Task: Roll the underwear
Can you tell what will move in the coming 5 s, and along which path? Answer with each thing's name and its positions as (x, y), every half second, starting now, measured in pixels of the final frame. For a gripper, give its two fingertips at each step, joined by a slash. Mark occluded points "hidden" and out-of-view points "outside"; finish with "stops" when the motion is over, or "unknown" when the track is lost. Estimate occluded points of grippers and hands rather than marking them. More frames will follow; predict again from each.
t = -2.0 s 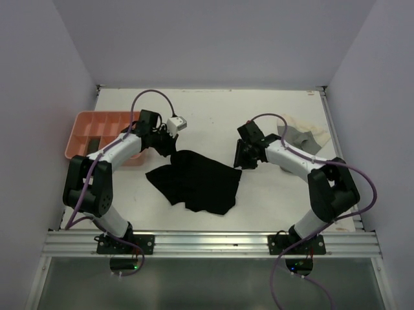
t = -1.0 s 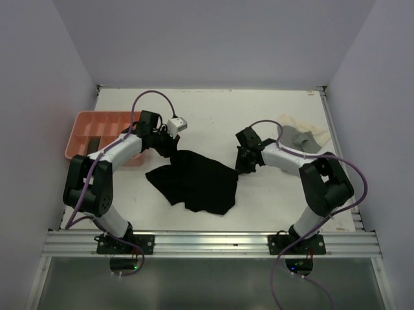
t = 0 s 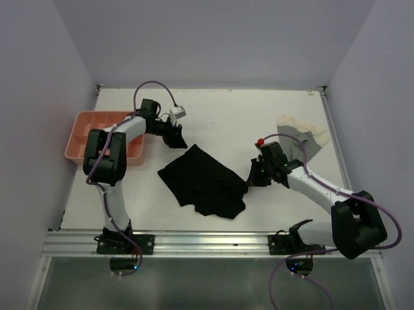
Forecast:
black underwear: (204, 183) (204, 183) (204, 183) (205, 185) (207, 161) (207, 162) (207, 171) (209, 162) (208, 162) (197, 177) (197, 180)
robot's left gripper: (184, 141)/(188, 147) (195, 144)/(199, 148) (197, 138)/(201, 142) (198, 147)/(199, 148) (186, 133)/(186, 133) (169, 143)/(169, 143) (179, 139)/(179, 139) (180, 110)/(189, 115) (189, 139)/(194, 145) (184, 149)/(189, 155) (182, 131)/(188, 137)
robot's right gripper: (246, 184)/(247, 184) (247, 184)/(248, 184) (248, 184)/(248, 184) (248, 184)/(248, 184) (258, 158)/(258, 158) (259, 154)/(259, 154) (251, 158)/(251, 158) (254, 150)/(260, 151) (250, 162)/(250, 162) (228, 200)/(228, 200) (222, 153)/(230, 152)

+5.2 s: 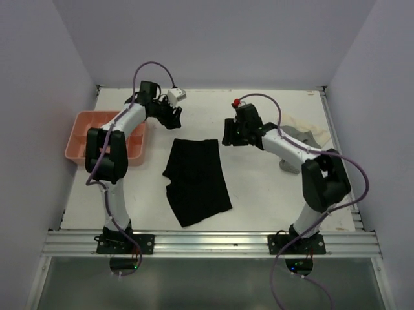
black underwear: (197, 181) (197, 181) (197, 181) (197, 181) (197, 181) (196, 183) (195, 185) (195, 185) (196, 177) (197, 168) (197, 170)
robot's left gripper: (175, 120)/(181, 126) (176, 127)/(182, 133) (175, 132)/(180, 137) (174, 132)/(179, 137) (175, 133)/(180, 138) (176, 136)/(179, 139) (177, 138)/(179, 141) (175, 139)/(178, 141) (175, 140)/(175, 140) (175, 129)/(175, 129) (171, 142)/(171, 142)
robot's right gripper: (223, 142)/(232, 142) (209, 140)/(215, 135) (209, 140)/(214, 133) (213, 139)/(217, 134) (213, 141)/(217, 136) (215, 143)/(215, 142) (214, 145)/(214, 145) (215, 145)/(215, 145) (217, 143)/(217, 143) (220, 125)/(220, 124) (217, 144)/(217, 144)

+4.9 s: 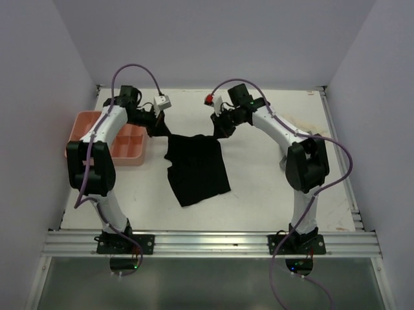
black underwear: (197, 169) (199, 175) (199, 178) (200, 181) (198, 182) (199, 183) (195, 178) (193, 176) stops
robot's left gripper: (172, 134)/(172, 134) (171, 155)/(171, 155) (175, 172)/(175, 172) (179, 189)/(179, 189) (182, 197)/(182, 201) (186, 172)/(187, 178) (187, 172)/(188, 173) (185, 155)/(188, 159) (204, 159)/(207, 163) (213, 163)/(215, 167) (215, 165)/(218, 169)
robot's right gripper: (215, 137)/(215, 137) (222, 148)/(222, 148) (225, 163)/(225, 163) (227, 173)/(227, 173) (229, 181)/(230, 178) (219, 165)/(221, 164) (217, 180)/(221, 180) (219, 147)/(221, 147) (235, 177)/(235, 177) (227, 169)/(227, 169) (224, 174)/(225, 174)

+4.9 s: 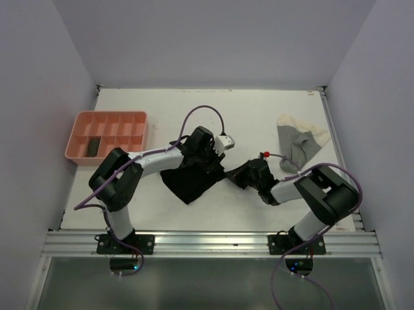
robot's left gripper: (215, 165)/(218, 169) (217, 169)/(219, 173) (219, 170)/(219, 170) (220, 175)/(220, 175) (221, 175)/(223, 178) (214, 164)/(218, 173) (186, 187)/(189, 194) (184, 191)/(187, 197) (185, 194)/(185, 194) (191, 193)/(191, 193) (189, 203)/(189, 205)
robot's right gripper: (224, 173)/(224, 173) (222, 174)/(222, 174) (222, 174)/(222, 174) (223, 174)/(223, 174) (231, 161)/(231, 161) (228, 165)/(228, 165) (215, 168)/(215, 168) stops

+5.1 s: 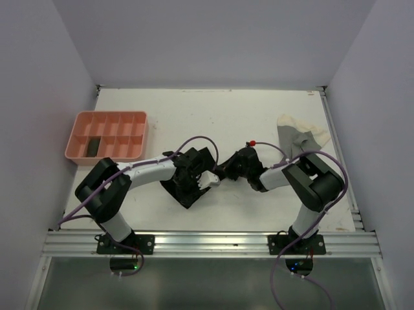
black underwear: (192, 178) (196, 176) (197, 176) (198, 177) (200, 177) (204, 180) (205, 179) (208, 175) (209, 174) stops
robot's left gripper: (189, 203)/(189, 206) (192, 169)/(195, 183) (162, 149)/(168, 154) (163, 159)/(169, 164) (169, 166)/(169, 166) (168, 144)/(173, 151) (195, 162)/(196, 163) (198, 161)/(200, 162) (196, 158)/(197, 160) (197, 170)/(198, 171) (197, 154)/(199, 157)
robot's right gripper: (216, 168)/(216, 168) (226, 168)/(229, 170) (210, 146)/(215, 147) (209, 155)/(214, 156) (215, 156)/(218, 157) (221, 159)/(226, 161) (211, 159)/(211, 159) (222, 161)/(222, 162) (216, 156)/(217, 157) (217, 173)/(218, 173) (234, 167)/(236, 169)

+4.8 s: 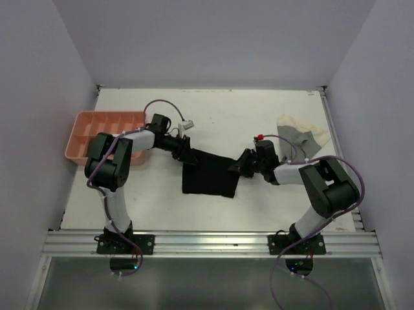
black underwear: (210, 174) (214, 173) (217, 173) (221, 170) (222, 170) (222, 169) (223, 169) (221, 167) stops
robot's left gripper: (195, 161)/(197, 163) (199, 147)/(203, 155) (202, 147)/(207, 152) (210, 148)/(217, 148) (215, 139)/(220, 141) (219, 149)/(224, 146) (215, 143)/(219, 147) (208, 163)/(213, 163) (205, 158)/(210, 160) (202, 166)/(208, 167) (195, 142)/(200, 158)
robot's right gripper: (228, 169)/(229, 170) (228, 154)/(240, 162) (223, 155)/(233, 165) (230, 152)/(238, 162) (235, 139)/(242, 148) (235, 145)/(241, 156) (240, 138)/(247, 148) (228, 157)/(235, 167) (230, 154)/(238, 163) (230, 162)/(238, 170) (222, 160)/(233, 154)

